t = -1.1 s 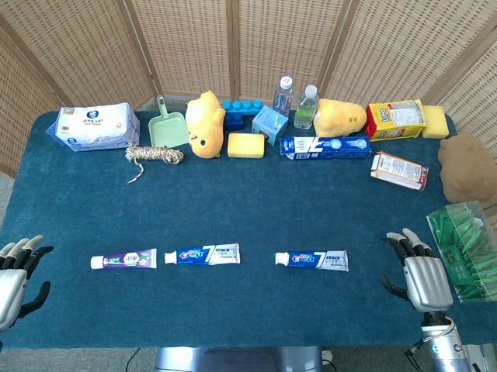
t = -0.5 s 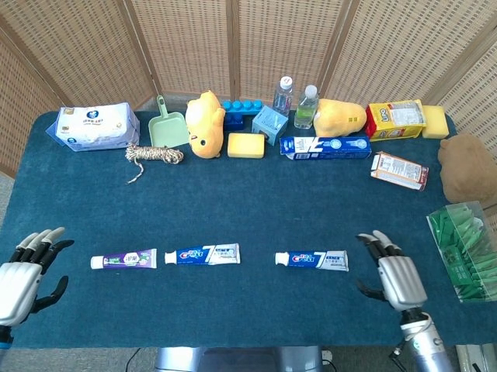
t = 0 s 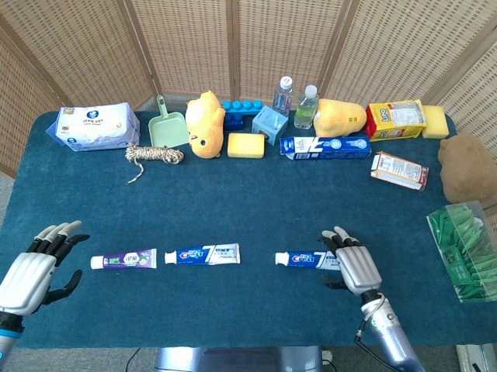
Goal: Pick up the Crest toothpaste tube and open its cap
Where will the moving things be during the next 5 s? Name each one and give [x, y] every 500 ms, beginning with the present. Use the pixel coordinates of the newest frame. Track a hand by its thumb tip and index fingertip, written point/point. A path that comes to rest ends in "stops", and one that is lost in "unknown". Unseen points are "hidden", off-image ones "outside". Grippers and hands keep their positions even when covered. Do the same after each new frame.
blue and white Crest toothpaste tube: [312, 260] [312, 260] [312, 260] [305, 259] [303, 257] [303, 250] [297, 255] [284, 271] [273, 281] [262, 292] [263, 293]
left robot hand: [79, 271]/[89, 236] [87, 270]/[97, 236] [89, 270]/[99, 236] [80, 273]/[89, 238] [82, 274]/[92, 237] [99, 267]/[110, 231] [136, 259]/[154, 227] [180, 262]/[199, 230] [209, 268]/[227, 239] [223, 274]/[238, 247] [226, 275]/[237, 253]
right robot hand: [325, 278]/[322, 239] [324, 276]/[322, 240] [321, 274]/[318, 242] [315, 270]/[311, 239] [311, 268]/[309, 243] [305, 260]/[310, 239] [298, 264]/[306, 244] [287, 280]/[292, 260] [275, 291]/[280, 268] [266, 301]/[271, 277] [266, 302]/[271, 278]

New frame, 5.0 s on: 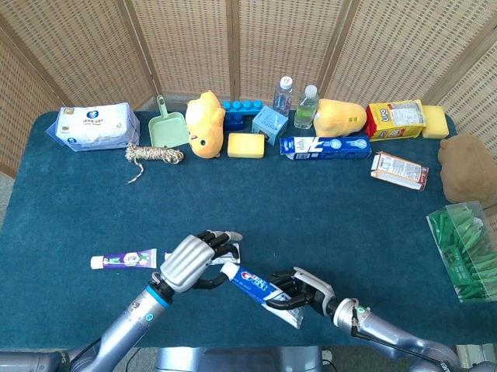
blue and white Crest toothpaste tube: [263, 293] [265, 293] [267, 295] [270, 300] [268, 306] [271, 302] [283, 281] [309, 254] [327, 249] [315, 252] [316, 252]
left robot hand: [226, 275]/[237, 253] [226, 273]/[234, 257] [224, 271]/[233, 258] [223, 266]/[233, 259] [225, 265]/[235, 257] [213, 260]/[225, 245] [175, 248]/[188, 224] [114, 248]/[122, 222] [89, 253]/[94, 226] [85, 253]/[90, 226] [50, 269]/[55, 242]
right robot hand: [266, 302]/[271, 278] [268, 303]/[272, 279] [271, 305]/[274, 281] [271, 309]/[275, 285] [269, 316]/[273, 291] [271, 312]/[275, 288] [282, 290]/[288, 268] [307, 263]/[316, 243] [332, 252]/[337, 238] [352, 239]/[346, 240] [358, 247]/[354, 228]

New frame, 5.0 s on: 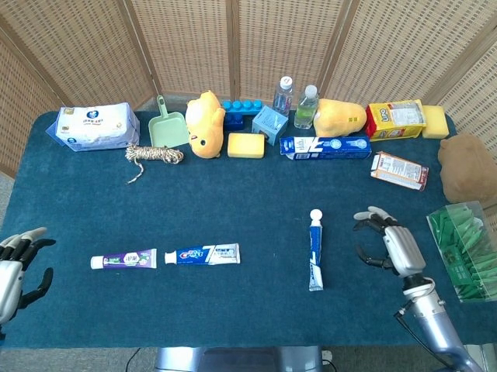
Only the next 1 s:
left robot hand: [50, 269]/[55, 242] [49, 276]/[54, 248] [48, 282]/[53, 253]
right robot hand: [358, 247]/[354, 228] [369, 258]/[368, 234] [378, 266]/[380, 239]

